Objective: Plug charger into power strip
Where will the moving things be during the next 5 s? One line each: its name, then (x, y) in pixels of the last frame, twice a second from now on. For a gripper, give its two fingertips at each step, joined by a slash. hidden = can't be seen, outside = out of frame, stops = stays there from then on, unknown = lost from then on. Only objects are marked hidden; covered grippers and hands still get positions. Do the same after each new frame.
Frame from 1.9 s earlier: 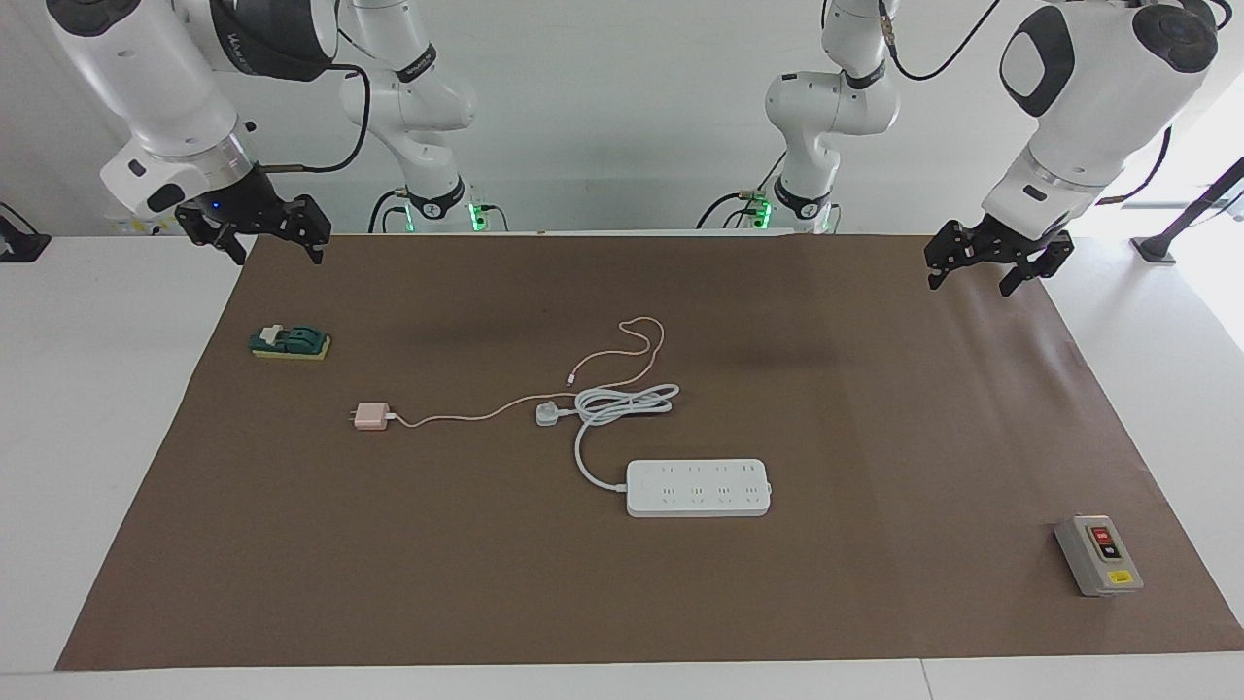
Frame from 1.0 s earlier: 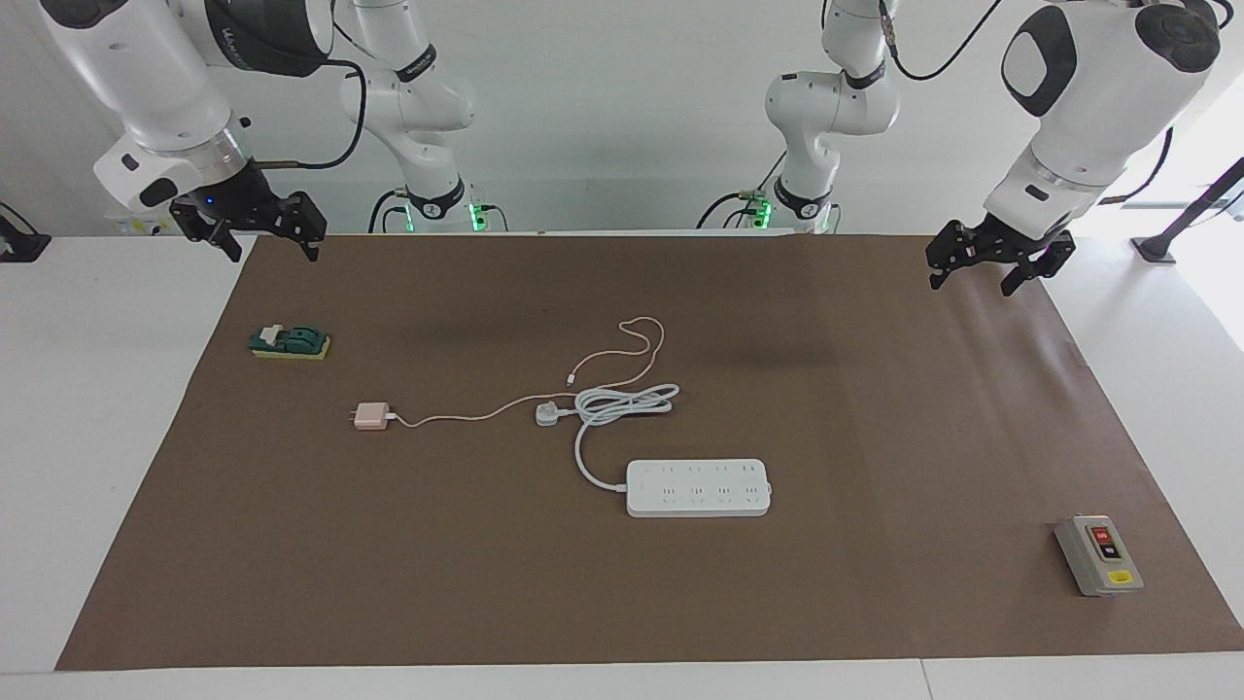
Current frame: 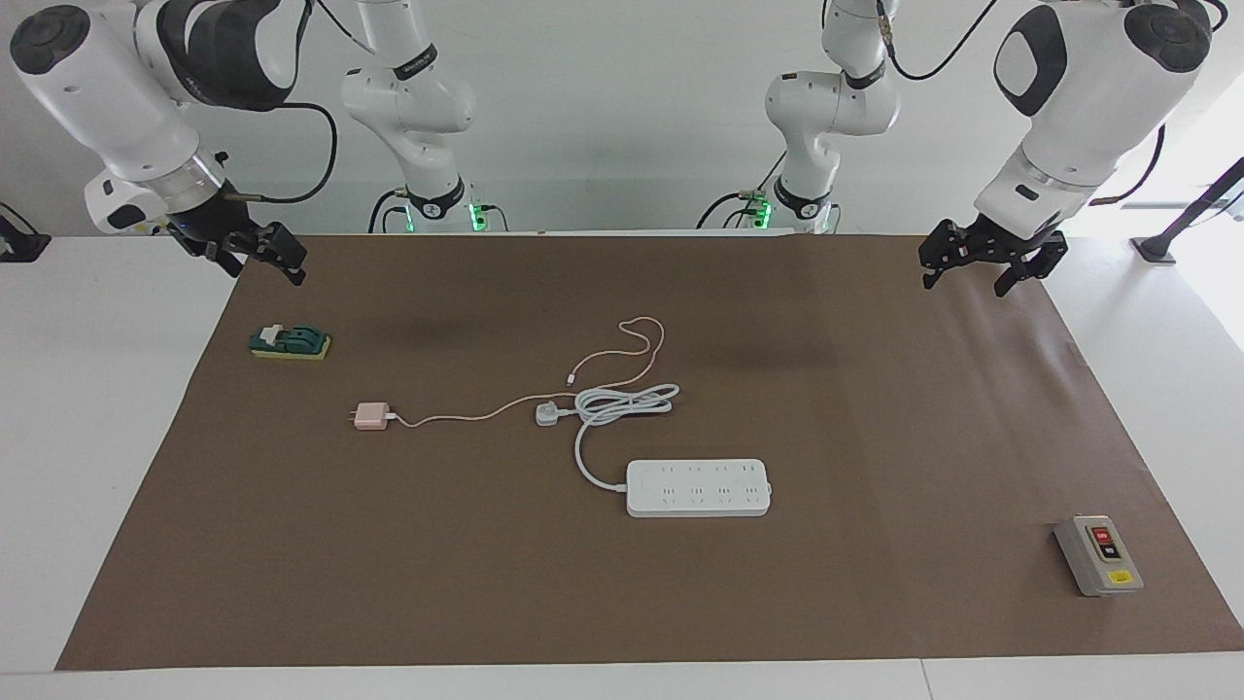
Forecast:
pink charger with cable: (371, 416) (371, 416) (371, 416) (371, 416) (371, 416) (371, 415) (371, 410) (373, 410) (411, 421) (478, 417) (574, 399)
robot's left gripper: (932, 282)/(999, 288) (932, 282)/(999, 288) (932, 282)/(998, 288) (932, 282)/(998, 288) (929, 292)/(995, 298) (884, 343)/(947, 353) (832, 384)/(885, 396) (811, 372)/(854, 388) (806, 381)/(817, 406) (782, 384)/(771, 414) (757, 392)/(739, 422)
robot's right gripper: (240, 273)/(299, 280) (311, 325)/(336, 355) (344, 361)/(348, 402) (368, 375)/(363, 419) (374, 386)/(370, 427) (376, 393)/(372, 432) (379, 395)/(376, 424) (382, 400)/(380, 421) (413, 420)/(412, 444) (481, 407)/(484, 434) (581, 390)/(586, 418)

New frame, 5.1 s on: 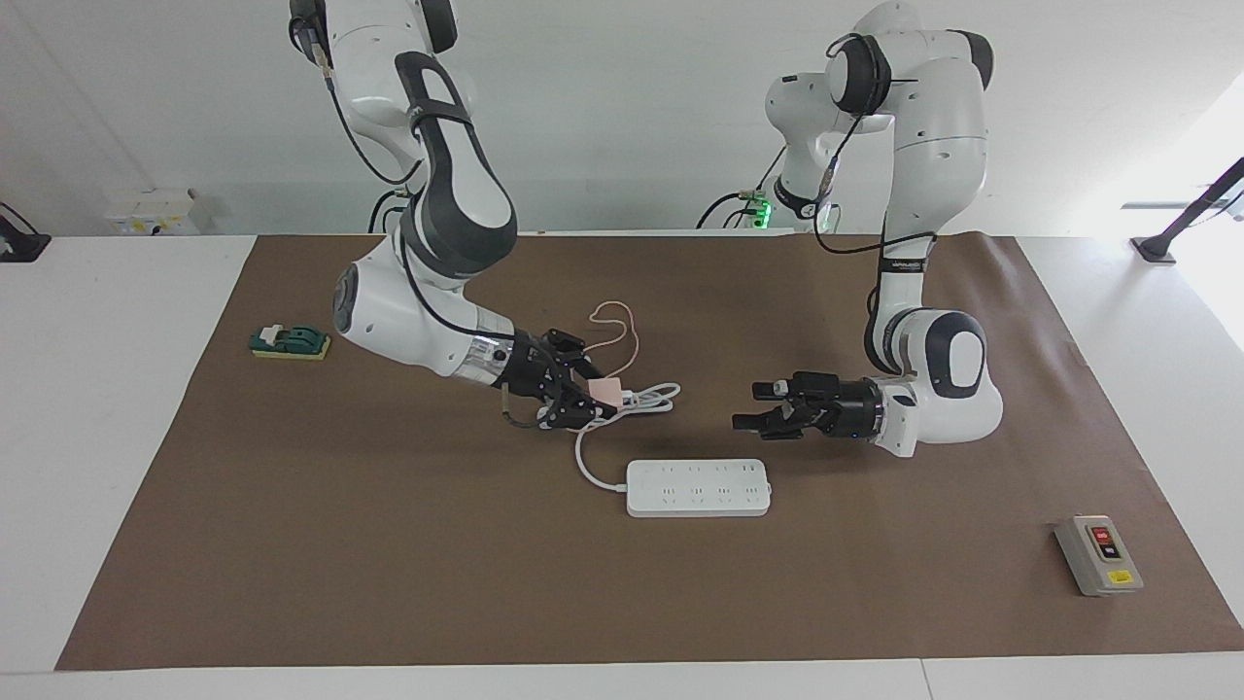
pink charger with cable: (604, 393) (666, 375) (707, 381) (724, 403) stops
robot's right gripper: (605, 383)/(610, 412) (665, 365)/(672, 393) (709, 372)/(715, 399) (726, 394)/(732, 422) stops

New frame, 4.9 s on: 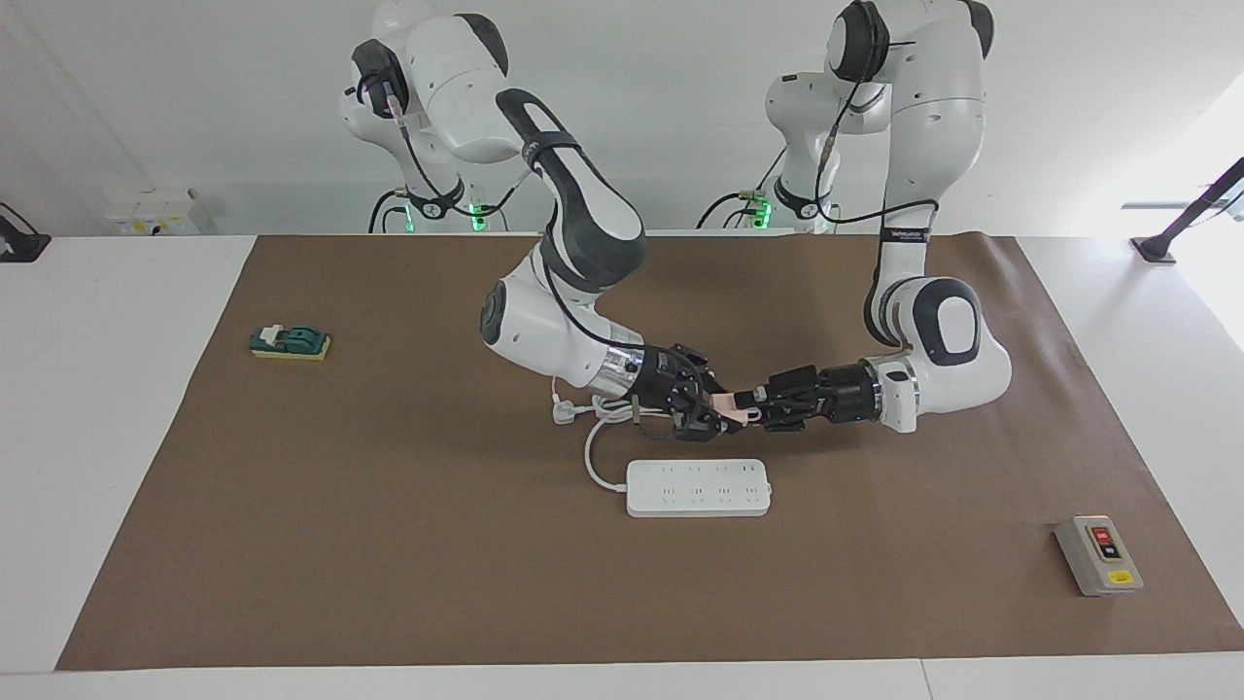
pink charger with cable: (729, 406) (731, 406) (756, 406) (859, 368) (923, 344) (959, 344) (937, 349) (843, 393) (780, 449) (768, 463) (765, 470)
robot's left gripper: (742, 401)/(739, 420) (739, 406)/(737, 417) (765, 401)/(768, 411) (867, 362)/(873, 367) (927, 339)/(939, 344) (958, 342)/(972, 338) (960, 341)/(971, 329) (842, 405)/(840, 384) (779, 461)/(773, 441) (778, 472)/(772, 452) (775, 478)/(769, 458)
robot's right gripper: (731, 398)/(737, 426) (731, 398)/(736, 427) (735, 388)/(742, 427) (703, 398)/(710, 451) (626, 389)/(634, 441) (541, 356)/(556, 406) (445, 337)/(479, 372) (344, 339)/(398, 351) (289, 339)/(353, 338) (252, 315)/(324, 308) (232, 264)/(308, 255)

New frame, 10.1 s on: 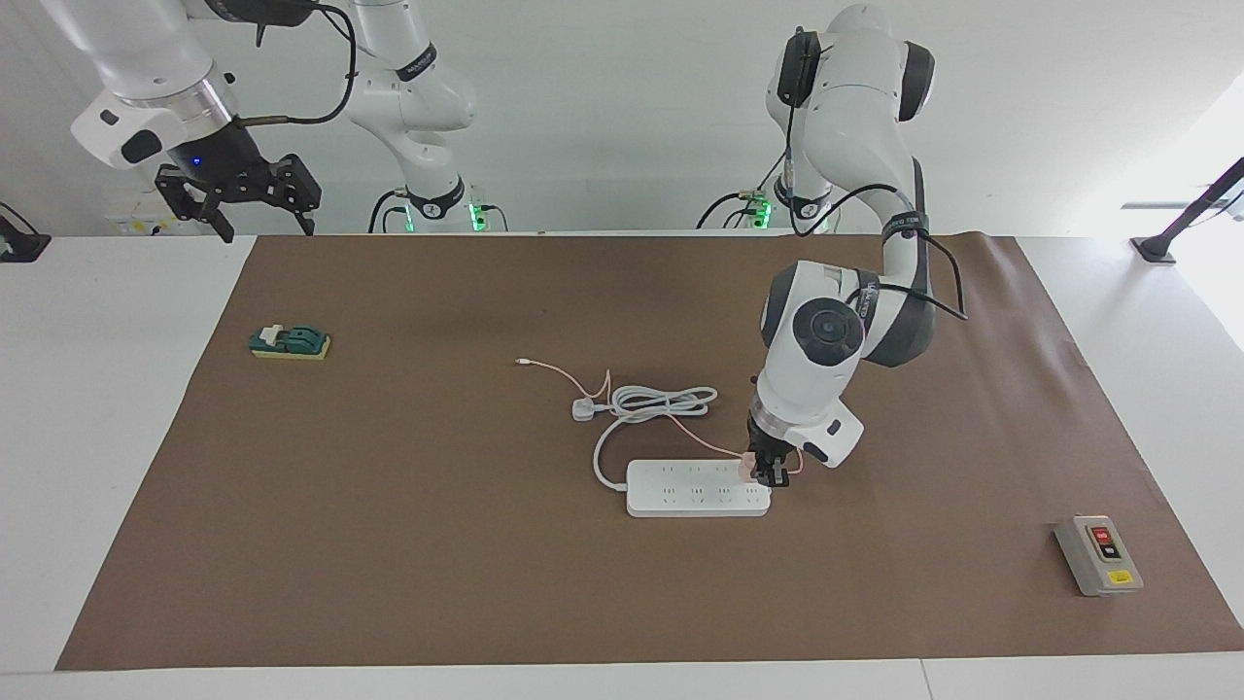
robot's left gripper: (761, 475)/(757, 455) (761, 475)/(755, 456) (760, 475)/(755, 456) (761, 475)/(755, 455) (760, 471)/(756, 452) (757, 468)/(753, 449) (756, 470)/(752, 451) (755, 470)/(752, 451) (775, 476)/(763, 422) (852, 412)/(867, 361) (935, 335)/(984, 308)

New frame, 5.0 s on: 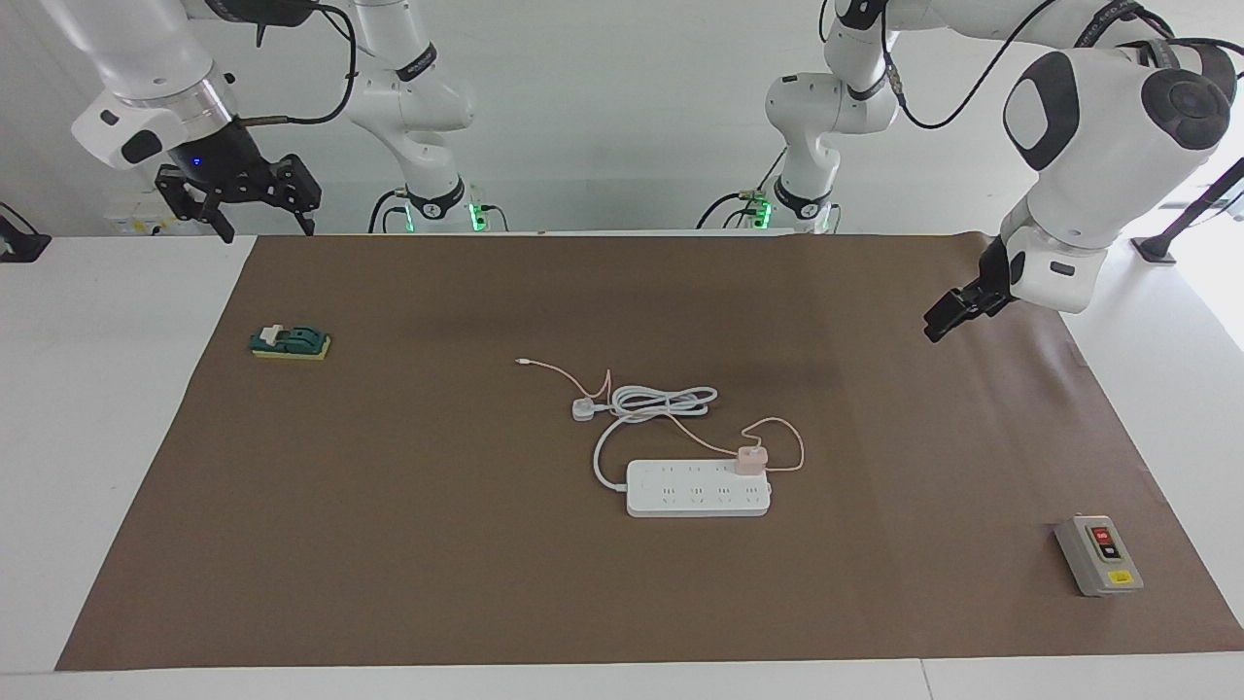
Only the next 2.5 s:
robot's left gripper: (935, 335)/(985, 308) (950, 323)/(1014, 316) (989, 294)/(1049, 283) (985, 273)/(1044, 263) (957, 259)/(1017, 252) (954, 256)/(1018, 255)

